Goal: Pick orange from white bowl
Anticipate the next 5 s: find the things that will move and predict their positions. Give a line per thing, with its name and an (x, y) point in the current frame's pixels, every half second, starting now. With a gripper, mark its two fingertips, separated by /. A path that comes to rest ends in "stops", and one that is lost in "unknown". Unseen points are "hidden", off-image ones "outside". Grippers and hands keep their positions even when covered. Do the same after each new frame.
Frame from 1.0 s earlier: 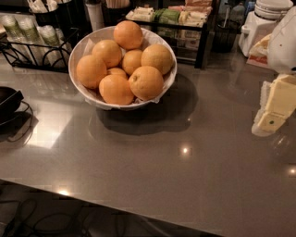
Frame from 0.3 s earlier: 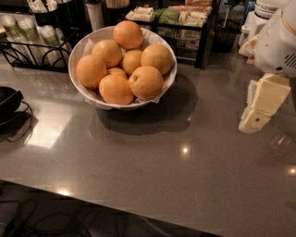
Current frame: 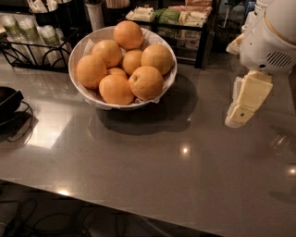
robot gripper: (229, 124)/(228, 50) (224, 123)/(225, 50) (210, 119)/(214, 48) (193, 119)/(201, 51) (177, 118)/(189, 55) (163, 118)/(179, 58) (155, 117)/(175, 59) (153, 115)/(170, 60) (148, 111)/(162, 55) (143, 106)/(156, 53) (142, 106)/(154, 55)

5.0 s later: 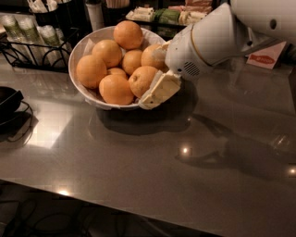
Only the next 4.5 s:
orange: (146, 83) (146, 83) (146, 83) (146, 83) (146, 83) (146, 83) (146, 81) (146, 80) (142, 70) (132, 60)
robot gripper: (142, 106)/(154, 55) (138, 101)/(149, 57) (136, 101)/(145, 59) (134, 101)/(142, 64) (134, 100)/(141, 67) (134, 98)/(141, 67) (134, 96)/(141, 67) (135, 94)/(141, 65) (130, 87)/(136, 54) (122, 81)/(124, 43)

